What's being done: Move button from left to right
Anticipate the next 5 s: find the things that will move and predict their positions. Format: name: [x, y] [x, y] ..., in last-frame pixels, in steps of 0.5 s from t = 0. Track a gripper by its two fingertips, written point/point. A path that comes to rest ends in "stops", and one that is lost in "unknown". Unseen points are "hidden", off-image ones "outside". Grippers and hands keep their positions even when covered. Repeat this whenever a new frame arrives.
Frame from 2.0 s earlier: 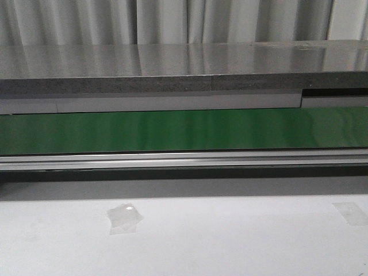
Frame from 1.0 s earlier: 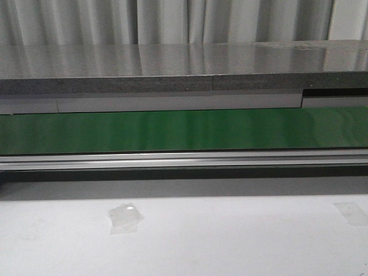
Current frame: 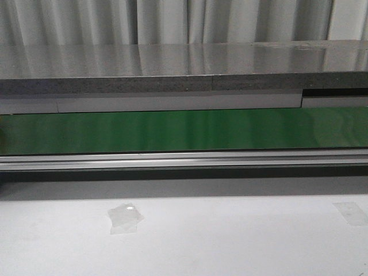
black push button with yellow cap: hidden [5, 122] [20, 125] [45, 125] [72, 124] [99, 123] [126, 123] [151, 122] [177, 121] [198, 121] [219, 121]

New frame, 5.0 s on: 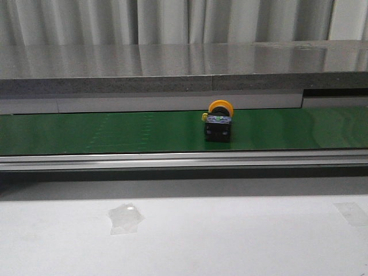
black push button with yellow cap: [219, 121] [243, 120] [267, 120] [285, 120] [298, 120] [361, 64] hidden hidden hidden hidden hidden
robot's right gripper: outside [331, 34]/outside [271, 89]/[310, 91] [274, 120]/[310, 118] [290, 123]/[311, 121] [361, 71]/outside outside outside outside outside outside

